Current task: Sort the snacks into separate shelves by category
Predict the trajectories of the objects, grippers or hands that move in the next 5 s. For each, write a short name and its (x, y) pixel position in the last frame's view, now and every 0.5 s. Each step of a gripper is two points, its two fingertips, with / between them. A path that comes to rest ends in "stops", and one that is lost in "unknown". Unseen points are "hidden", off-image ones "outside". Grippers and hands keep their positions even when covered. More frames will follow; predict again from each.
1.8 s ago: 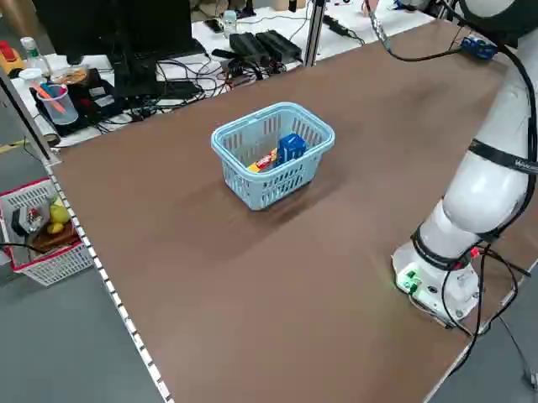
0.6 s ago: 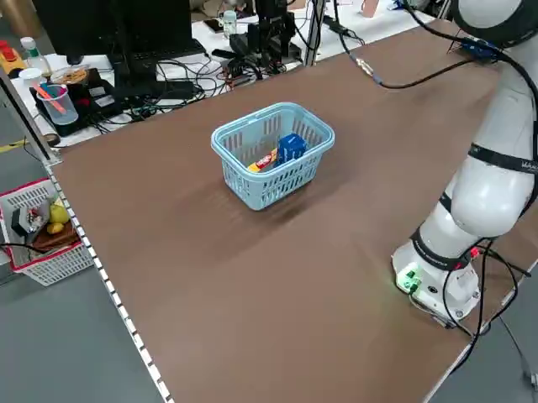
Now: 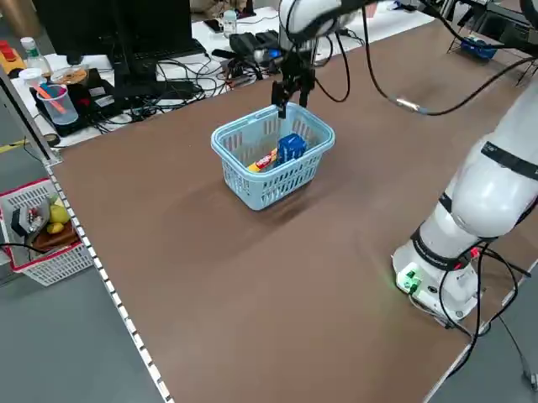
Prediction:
blue cookie box: (290, 158) (290, 158) (289, 150) (287, 140) (301, 122) (340, 95) (378, 68) (402, 73) (422, 87) (428, 93) (429, 97)
left gripper: (282, 118)/(303, 108) (279, 139)/(299, 130) (279, 135)/(297, 126) (279, 125)/(296, 117) (296, 107)/(311, 100) (338, 77)/(349, 73) (380, 48)/(388, 47) (405, 54)/(414, 54) (425, 68)/(438, 71) (430, 74)/(444, 77) (430, 77)/(446, 81)

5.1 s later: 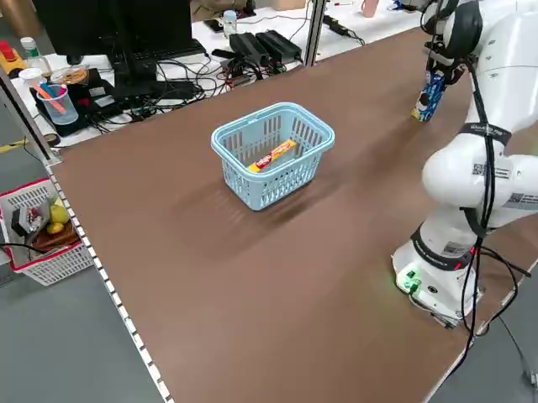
left gripper: (430, 77)/(446, 82) (418, 62)/(435, 69) (407, 46)/(424, 56) (370, 52)/(389, 63) (318, 73)/(339, 84) (275, 94)/(298, 106) (272, 117)/(294, 132) (270, 130)/(290, 145) (268, 141)/(287, 155) (266, 151)/(283, 165) (264, 154)/(281, 167)
right gripper: outside outside outside outside outside (437, 59)/(452, 56) (438, 74)/(452, 69) (437, 79)/(450, 75) (435, 82)/(447, 79) (433, 86)/(444, 83) outside

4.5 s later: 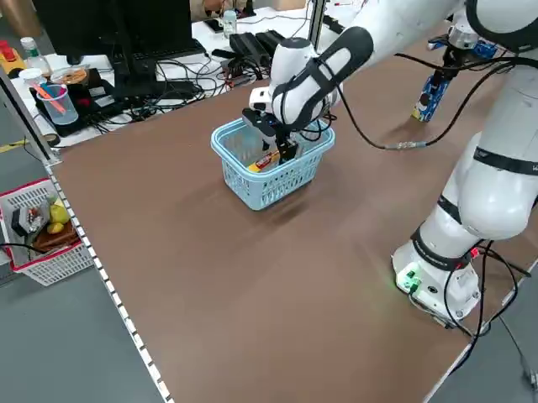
blue cookie box: (430, 97) hidden hidden hidden hidden hidden hidden hidden (499, 48) (496, 51) hidden
yellow snack box: (273, 162) (273, 162) (273, 162) (273, 162) (272, 161) (270, 160) (271, 149) (284, 109) (307, 69) (359, 55) (392, 59)
left gripper: (266, 151)/(283, 165) (264, 154)/(281, 167) (263, 156)/(279, 169) (262, 158)/(276, 170) (262, 159)/(272, 170) (261, 159)/(269, 169) (263, 149)/(270, 159) (276, 109)/(282, 118) (299, 68)/(304, 77) (353, 53)/(358, 61) (387, 58)/(393, 64)
right gripper: (433, 86)/(444, 83) outside outside outside outside outside outside outside (496, 40)/(506, 43) (495, 43)/(507, 47) outside

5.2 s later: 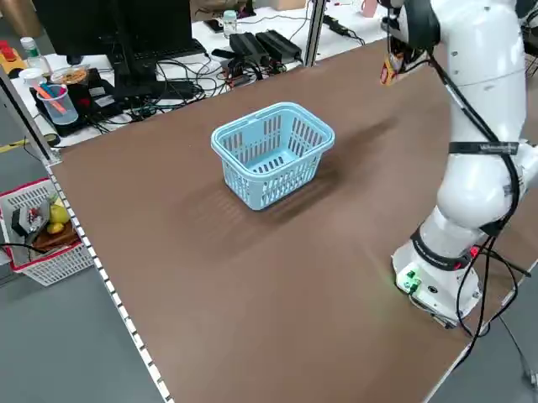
yellow snack box: (400, 65) (408, 80) (415, 94) (417, 99) stops
left gripper: (395, 65)/(403, 71) (403, 77)/(410, 83) (410, 90)/(418, 96) (409, 91)/(422, 100) (400, 86)/(418, 97) (373, 65)/(389, 77) (346, 44)/(361, 56) (321, 29)/(331, 40) (303, 24)/(310, 33) (296, 21)/(301, 28) (288, 18)/(293, 23)

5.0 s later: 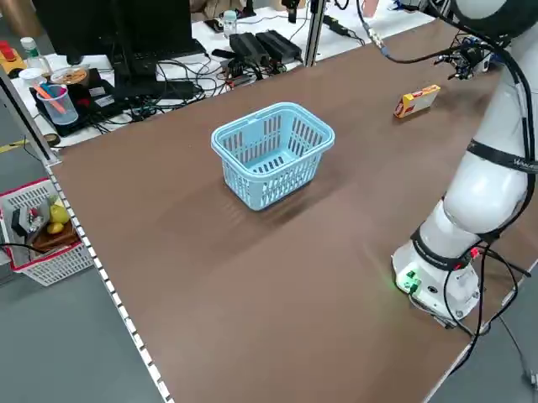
yellow snack box: (417, 102) (417, 102) (417, 102) (417, 102) (417, 102) (417, 97) (418, 91) (422, 83) (441, 64) (459, 45) hidden
left gripper: (288, 18)/(293, 23) (289, 14)/(293, 19) (289, 10)/(293, 14) (289, 7)/(293, 11) stops
right gripper: (435, 64)/(449, 79) (432, 70)/(446, 85) (428, 75)/(443, 90) (425, 79)/(439, 94) (422, 82)/(435, 97) (424, 76)/(436, 89) (428, 69)/(437, 79) (434, 60)/(441, 68) (448, 43)/(456, 49) (463, 26)/(471, 31) outside

